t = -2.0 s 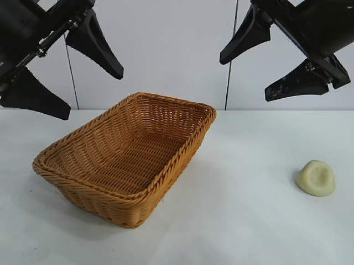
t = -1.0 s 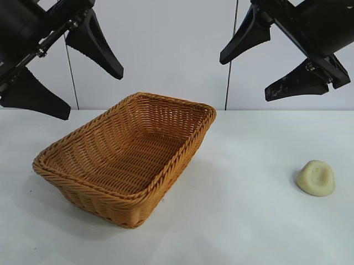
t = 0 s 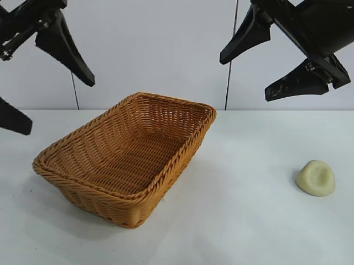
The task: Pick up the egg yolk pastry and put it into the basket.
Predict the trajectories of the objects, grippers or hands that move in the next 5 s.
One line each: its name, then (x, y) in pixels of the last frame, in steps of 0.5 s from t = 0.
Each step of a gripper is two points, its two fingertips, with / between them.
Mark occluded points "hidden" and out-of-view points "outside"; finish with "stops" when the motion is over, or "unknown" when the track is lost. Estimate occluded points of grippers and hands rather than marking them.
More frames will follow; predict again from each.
brown wicker basket: (126, 158) (126, 158) (126, 158) (126, 158) (129, 158) (150, 158) (159, 136) (174, 164) (175, 173) stops
left gripper: (92, 83)/(29, 131) (99, 112)/(31, 167) (96, 150)/(40, 205) (104, 183)/(58, 232) (95, 186)/(77, 212) (88, 183)/(80, 195) (82, 141)/(63, 139) (93, 156)/(68, 146) (104, 157)/(69, 157) (117, 148)/(68, 161) (108, 103)/(52, 115)

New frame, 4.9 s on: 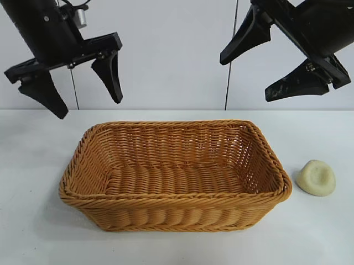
left gripper: (118, 102)/(63, 118) (54, 106)/(0, 104) (9, 108)/(0, 106) outside outside outside outside outside outside outside outside
right gripper: (222, 62)/(267, 97) (222, 62)/(267, 97) (222, 62)/(267, 97) (222, 63)/(267, 98) (222, 63)/(267, 98) (223, 64)/(269, 97) (226, 66)/(272, 97) (267, 84)/(322, 96) (312, 123)/(352, 133) (294, 172)/(346, 180) (309, 181)/(335, 178)

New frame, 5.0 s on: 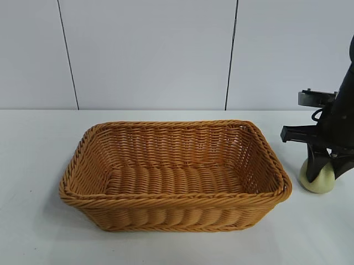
pale yellow egg yolk pastry: (317, 176) (319, 100) (254, 92) (175, 146) (174, 170) (175, 173) stops
right gripper: (310, 181)/(334, 178) (311, 105)/(335, 101) (247, 97)/(270, 89) (170, 153)/(190, 144) (151, 159)/(195, 152) (167, 115)/(218, 107) (218, 84)/(268, 78) (316, 75)/(353, 73) (329, 77)/(353, 76) outside outside

